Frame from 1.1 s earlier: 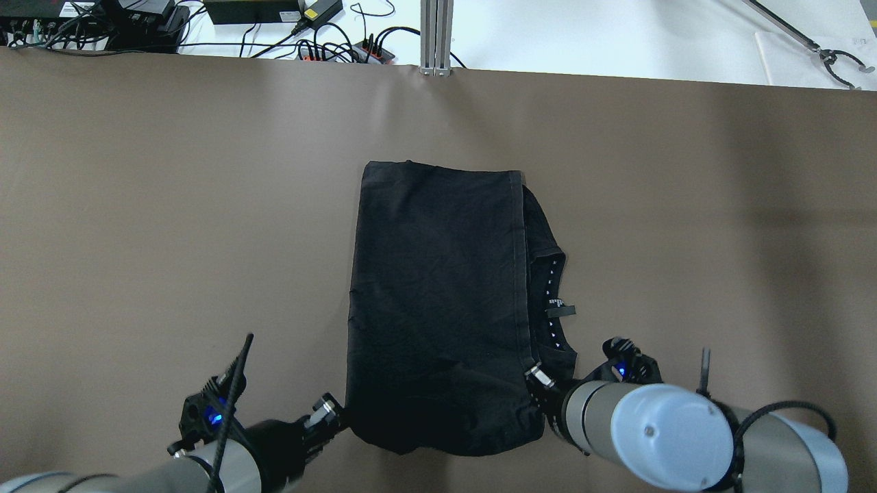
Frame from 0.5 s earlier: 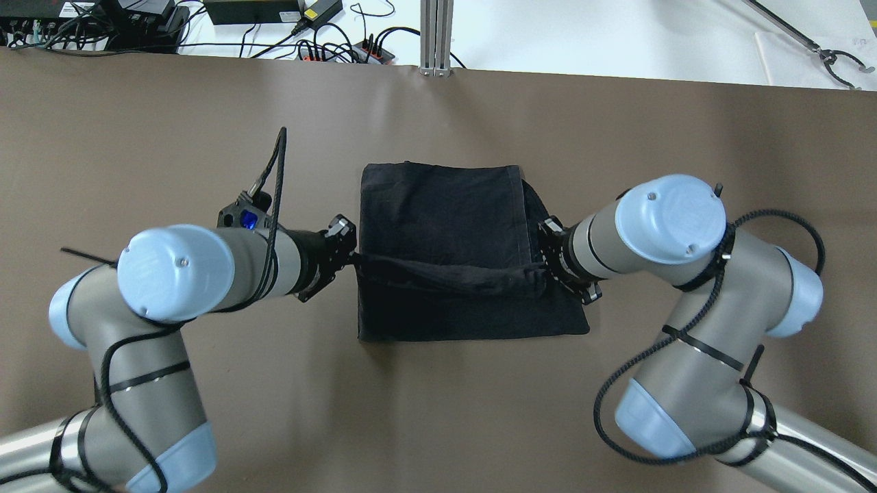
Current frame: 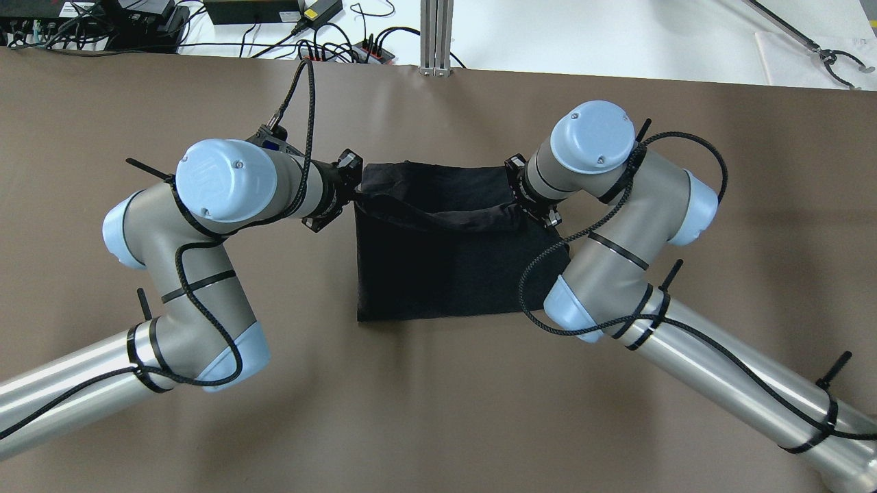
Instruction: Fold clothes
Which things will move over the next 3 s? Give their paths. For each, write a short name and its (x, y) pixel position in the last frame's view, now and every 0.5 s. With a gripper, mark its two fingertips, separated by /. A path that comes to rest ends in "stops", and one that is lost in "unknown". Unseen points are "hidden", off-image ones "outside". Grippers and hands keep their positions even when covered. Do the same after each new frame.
black t-shirt: (458, 244) (458, 219) stops
robot's left gripper: (357, 192)/(357, 192) (359, 146)/(361, 143) (338, 142)/(361, 115) (350, 137)/(381, 106) (370, 147)/(403, 117) (338, 110)/(373, 82) (163, 65)/(203, 47)
robot's right gripper: (519, 205)/(520, 206) (521, 164)/(524, 167) (510, 129)/(535, 155) (518, 134)/(552, 162) (538, 138)/(575, 161) (626, 123)/(669, 137) (730, 120)/(779, 125)

